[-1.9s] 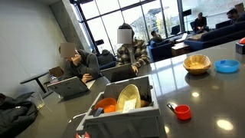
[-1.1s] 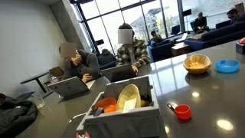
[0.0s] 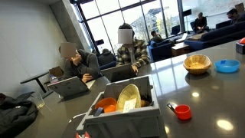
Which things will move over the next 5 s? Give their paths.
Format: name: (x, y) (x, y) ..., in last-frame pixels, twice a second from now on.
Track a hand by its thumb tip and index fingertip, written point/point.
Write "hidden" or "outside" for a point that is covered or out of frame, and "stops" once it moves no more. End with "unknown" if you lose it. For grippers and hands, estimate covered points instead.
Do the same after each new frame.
hand of person in grey hoodie on the left: (84, 76)/(82, 80) (87, 75)/(88, 78) (88, 74)/(92, 77) stops
hand of person in grey hoodie on the right: (72, 58)/(75, 54) (72, 58)/(74, 54) (72, 57)/(73, 53) (72, 57)/(74, 53) (72, 57)/(74, 53) (72, 57)/(74, 53) (72, 57)/(75, 53) (72, 57)/(76, 53) (70, 59)/(72, 57) stops

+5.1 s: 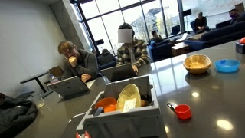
hand of person in grey hoodie on the right: (70, 59)/(72, 58) (69, 59)/(71, 58) (69, 60)/(70, 58) (69, 59)/(71, 58) (70, 59)/(72, 58) (70, 59)/(72, 58) (71, 59)/(72, 57) (71, 58)/(73, 57) (75, 57)/(77, 56) (80, 55)/(82, 54) (83, 53)/(85, 52)

